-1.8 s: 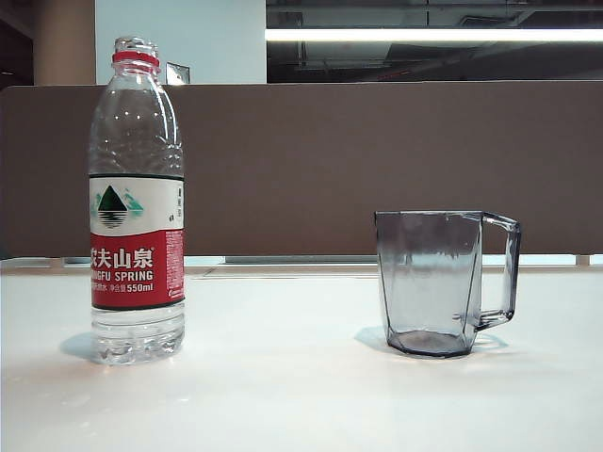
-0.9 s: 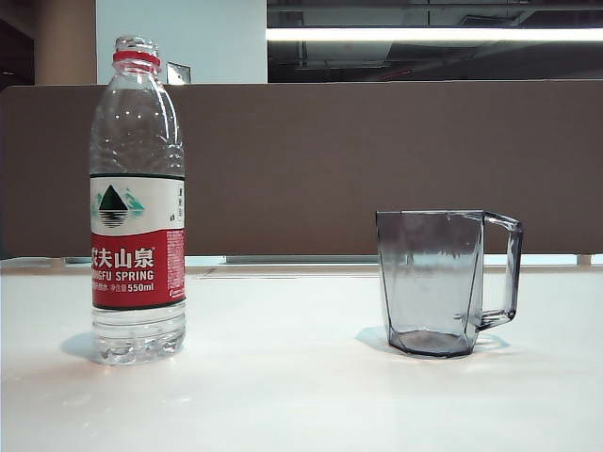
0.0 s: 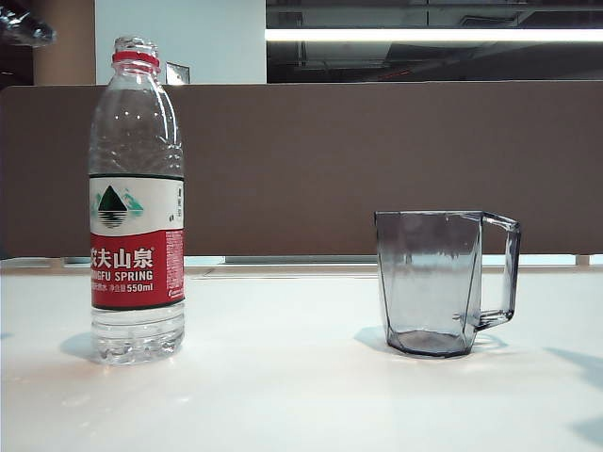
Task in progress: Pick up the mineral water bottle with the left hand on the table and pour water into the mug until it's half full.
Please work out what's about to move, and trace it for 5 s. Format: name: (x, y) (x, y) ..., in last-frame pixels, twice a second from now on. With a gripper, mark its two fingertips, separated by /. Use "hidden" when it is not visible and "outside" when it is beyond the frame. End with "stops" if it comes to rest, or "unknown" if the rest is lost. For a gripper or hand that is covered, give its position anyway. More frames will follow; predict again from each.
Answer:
clear water bottle with red label: (138, 207) (138, 207) (138, 207) (138, 207) (142, 207) (145, 207) (145, 207) (144, 207) (145, 207) (158, 194) (189, 174)
robot's left gripper: (42, 40)/(45, 38) (52, 56)/(86, 27) (67, 128)/(112, 89) (132, 180)/(173, 154) (155, 209)/(194, 189) (162, 225)/(201, 208) (162, 224)/(201, 207) (170, 213)/(204, 194) (176, 209)/(196, 199) (173, 210)/(195, 199) (215, 160)/(244, 151)
robot's right gripper: outside outside (585, 1)/(585, 1) (586, 2)/(586, 2) (601, 41)/(601, 41) (601, 41)/(601, 41) (601, 41)/(601, 41) (601, 41)/(601, 41) (601, 41)/(601, 41) (601, 41)/(601, 41) (597, 42)/(597, 42)

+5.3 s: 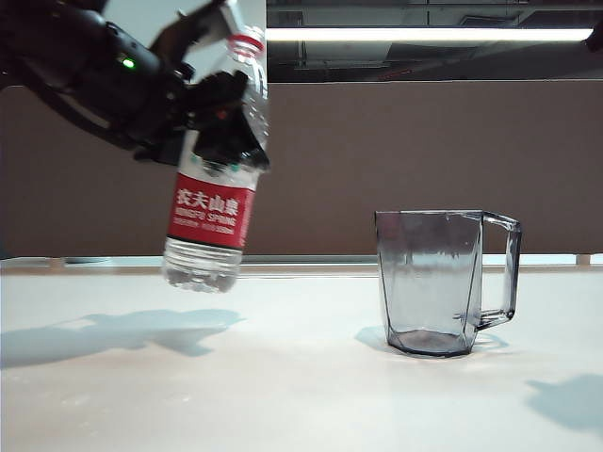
clear water bottle with red label: (221, 165) (281, 198) (301, 214) (290, 202) (293, 194) (310, 189) (314, 196) (314, 190) (313, 189) (309, 187) (309, 185)
robot's left gripper: (234, 169)/(266, 165) (292, 198)/(322, 209) (313, 209)/(337, 237) (307, 190)/(322, 226) (300, 184)/(311, 222) (321, 177)/(328, 218) (325, 186)/(326, 229) (325, 179)/(324, 222) (325, 179)/(323, 222) (321, 174)/(318, 217) (321, 171)/(318, 214)

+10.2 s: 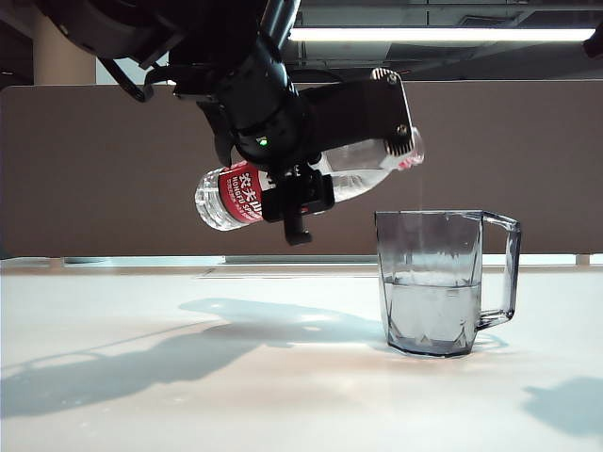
clear water bottle with red label: (306, 175) (302, 160) (278, 145) (223, 170) (175, 189) (180, 205) stops
robot's left gripper: (315, 166)/(320, 207) (312, 161)/(323, 182) (300, 143)/(320, 156) (211, 184)/(234, 187) (185, 186)/(208, 186) (184, 206)/(221, 208) (172, 190)/(232, 196) (143, 191)/(203, 199) (98, 133)/(149, 135) (99, 92)/(102, 91) (39, 39)/(42, 38)

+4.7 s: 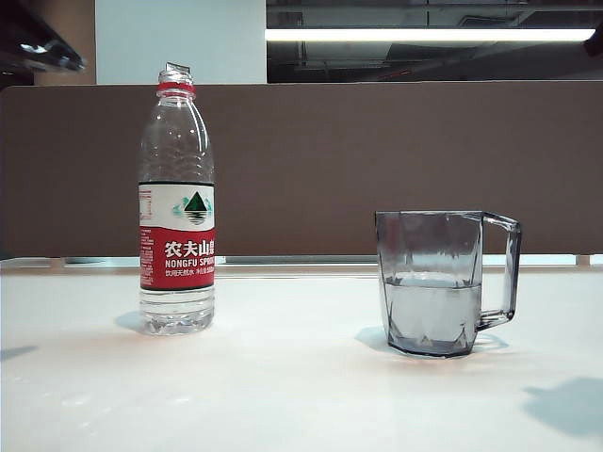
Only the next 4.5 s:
robot's left gripper: (68, 63)/(71, 61) outside/(0, 65) outside outside outside stops
robot's right gripper: (595, 46)/(595, 46) (595, 46)/(595, 46) (595, 46)/(595, 46) (596, 46)/(596, 46) (596, 46)/(596, 46) (600, 54)/(600, 54) outside outside outside outside

